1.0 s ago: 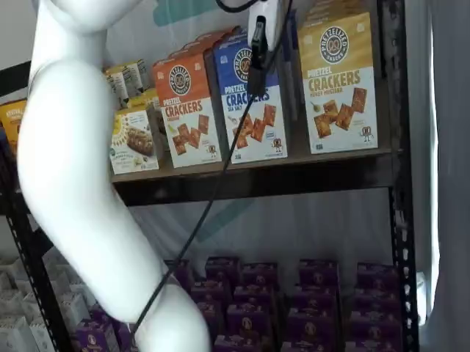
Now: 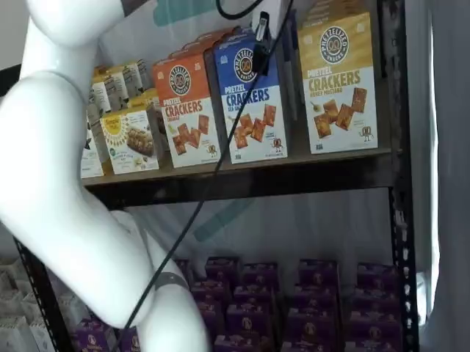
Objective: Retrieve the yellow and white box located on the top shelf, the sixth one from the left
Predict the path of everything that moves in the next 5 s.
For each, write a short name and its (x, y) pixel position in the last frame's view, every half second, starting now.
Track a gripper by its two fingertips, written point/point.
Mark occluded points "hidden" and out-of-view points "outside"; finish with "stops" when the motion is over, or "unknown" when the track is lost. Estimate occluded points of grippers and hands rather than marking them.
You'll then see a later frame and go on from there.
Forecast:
black two-finger gripper: (259, 72)/(265, 66) (277, 59)/(282, 55) (293, 49)/(296, 46) (300, 52)/(303, 48) (309, 53)/(312, 48) (316, 53)/(318, 48) (318, 54)/(320, 49) (317, 55)/(319, 51) (320, 56)/(322, 53) stops

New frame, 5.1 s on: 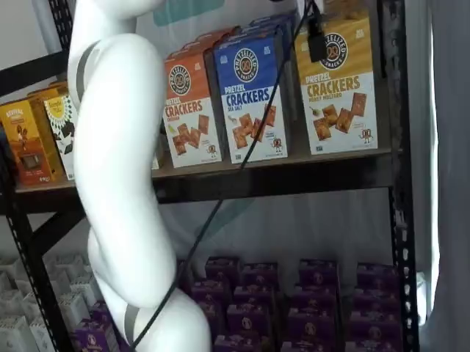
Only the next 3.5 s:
yellow and white pretzel crackers box: (337, 88) (338, 88) (339, 87) (337, 85) (330, 82) (315, 90) (296, 104) (285, 113)
black two-finger gripper: (318, 59)/(321, 56) (319, 59)/(322, 56) (320, 57)/(323, 55) (320, 55)/(323, 52) (311, 51)/(314, 49) (293, 57)/(297, 54) (273, 69)/(278, 65) (261, 76)/(267, 71)

